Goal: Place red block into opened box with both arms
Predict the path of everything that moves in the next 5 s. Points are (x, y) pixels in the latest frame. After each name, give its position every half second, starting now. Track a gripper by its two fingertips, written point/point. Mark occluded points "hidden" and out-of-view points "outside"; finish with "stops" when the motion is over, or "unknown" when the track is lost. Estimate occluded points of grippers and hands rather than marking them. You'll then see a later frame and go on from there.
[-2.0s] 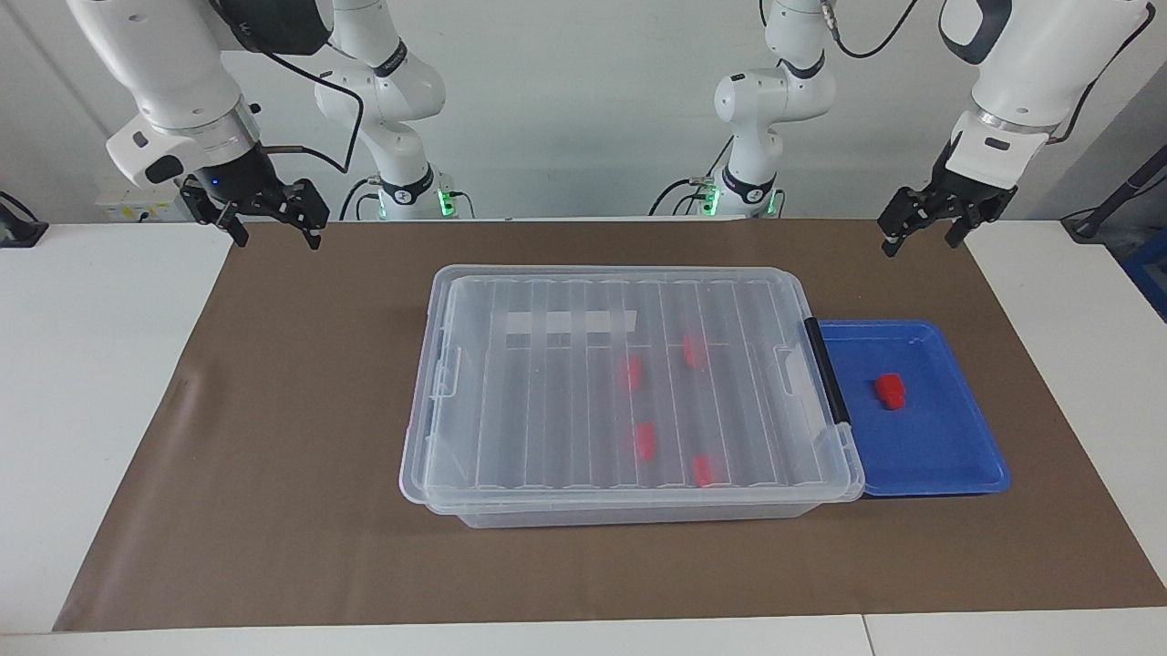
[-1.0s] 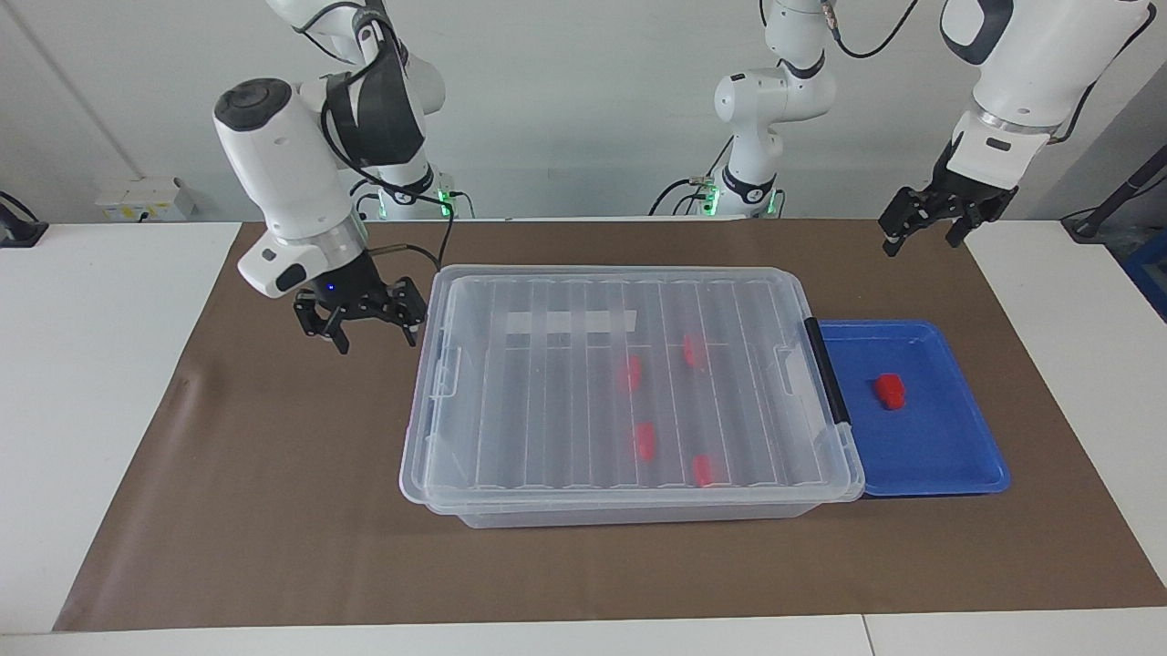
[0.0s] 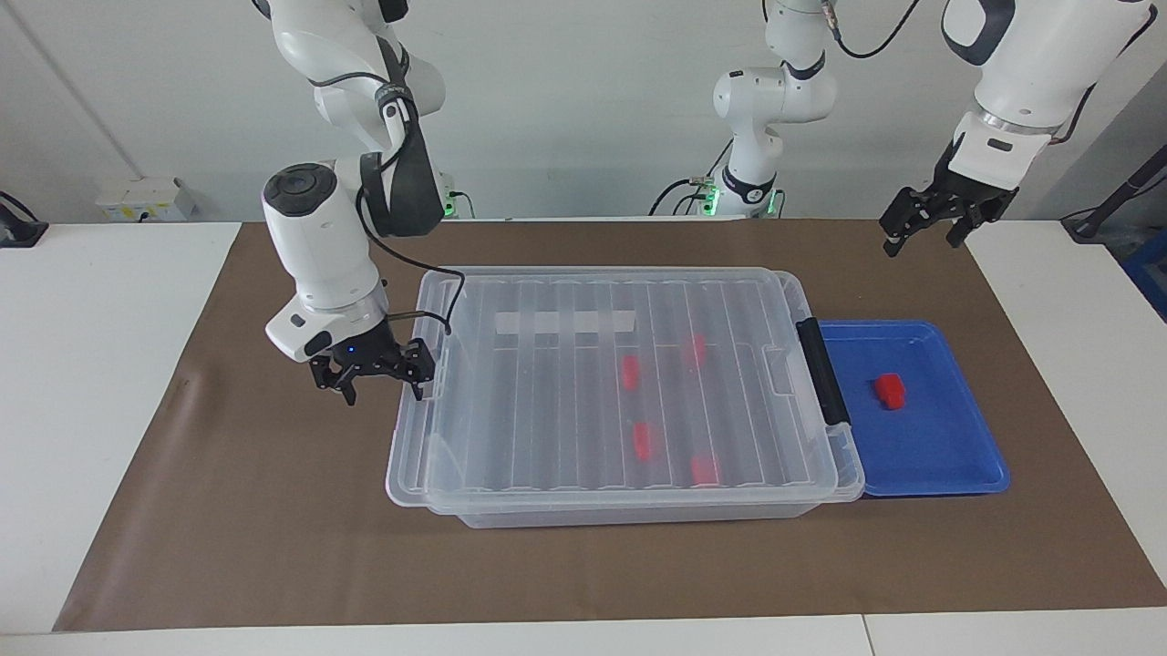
clear plastic lid: (607, 377) (564, 379) (528, 379) (498, 377) stops
red block: (890, 390) (890, 390) (890, 390) (890, 390) (890, 390) (892, 390) (900, 375) (881, 350) (831, 331) (799, 346) (770, 363)
robot's left gripper: (895, 250)/(953, 241) (895, 252)/(953, 243) (896, 295)/(949, 286) (872, 357)/(919, 347) (873, 386)/(917, 376) (877, 390)/(901, 385) (888, 376)/(905, 373) (872, 341)/(888, 335) (812, 328)/(826, 319) (782, 345)/(796, 336) (756, 364)/(771, 356)
robot's right gripper: (354, 400)/(415, 397) (310, 399)/(373, 399) (272, 396)/(335, 398) (241, 395)/(305, 397) (233, 388)/(298, 391) (219, 355)/(286, 359) (198, 253)/(269, 258) (236, 247)/(303, 254) (238, 248)/(305, 254) (246, 249)/(312, 254) (249, 250)/(315, 254)

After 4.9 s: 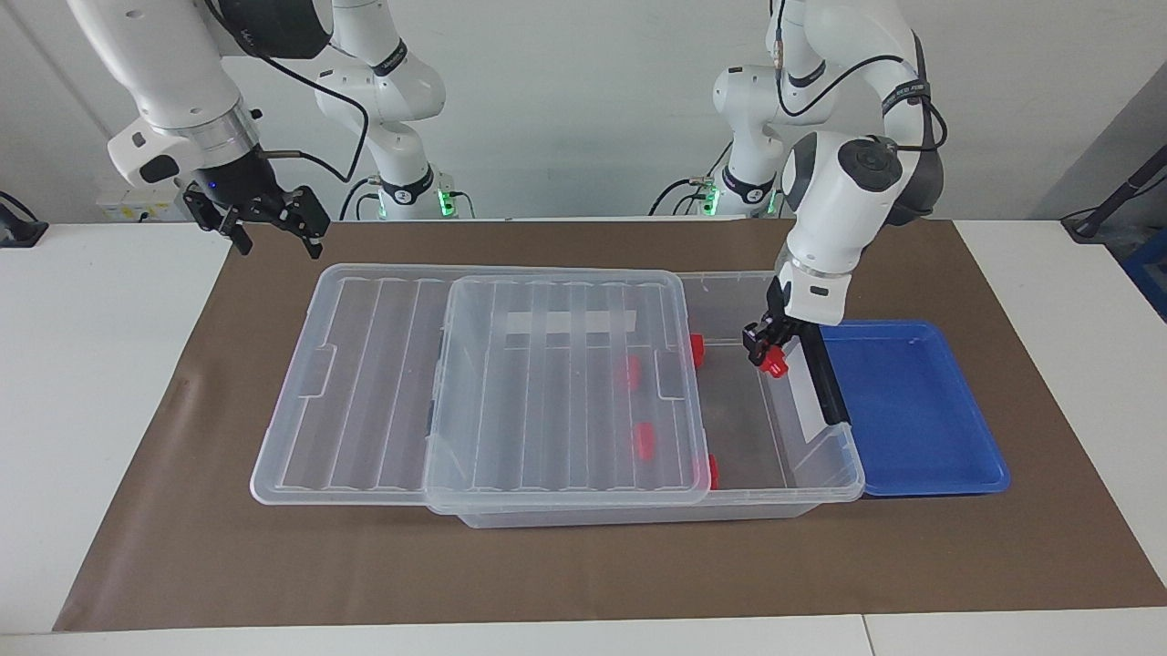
clear plastic lid: (489, 377) (489, 377) (489, 377) (489, 377) (489, 377) (490, 375) (490, 375) (490, 375) (490, 375) (494, 375) (523, 375)
red block: (773, 361) (749, 380) (731, 403) stops
robot's left gripper: (757, 361)/(772, 353) (735, 380)/(749, 373) (718, 404)/(732, 398) (716, 411)/(737, 401) (723, 400)/(764, 382) (746, 354)/(791, 333) (799, 303)/(845, 278) (874, 245)/(929, 228) (914, 239)/(971, 226) (913, 241)/(971, 228) (905, 247)/(964, 235)
robot's right gripper: (249, 250)/(315, 254) (250, 250)/(315, 254) (250, 250)/(315, 254) (250, 250)/(315, 254) (250, 250)/(315, 254) (249, 250)/(314, 254) (249, 249)/(314, 253) (230, 292)/(266, 292) (233, 393)/(234, 393) (254, 434)/(255, 434) (291, 442)/(291, 442)

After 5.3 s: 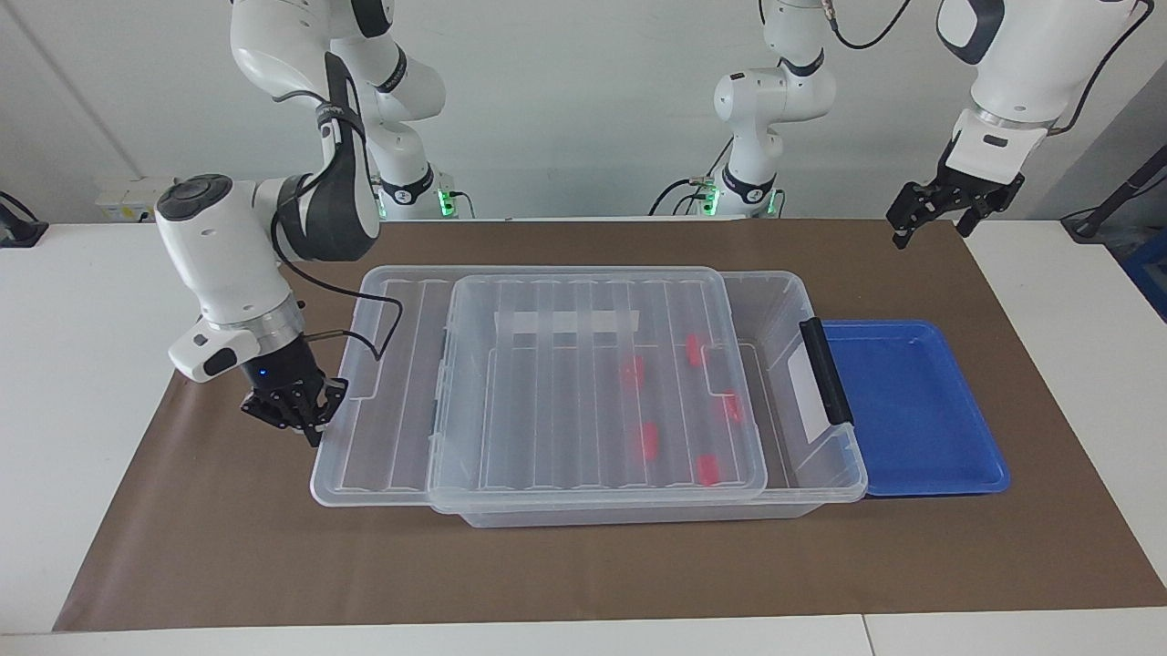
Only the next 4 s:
clear plastic lid: (540, 375) (575, 377) (600, 376) (617, 375) (630, 374) stops
robot's right gripper: (319, 442)/(319, 442) (358, 440)/(358, 440) (385, 436)/(386, 436) (402, 432)/(403, 432) (417, 427)/(417, 427) (394, 422)/(414, 419) (305, 357)/(372, 350) (265, 260)/(331, 264) (257, 247)/(321, 254)

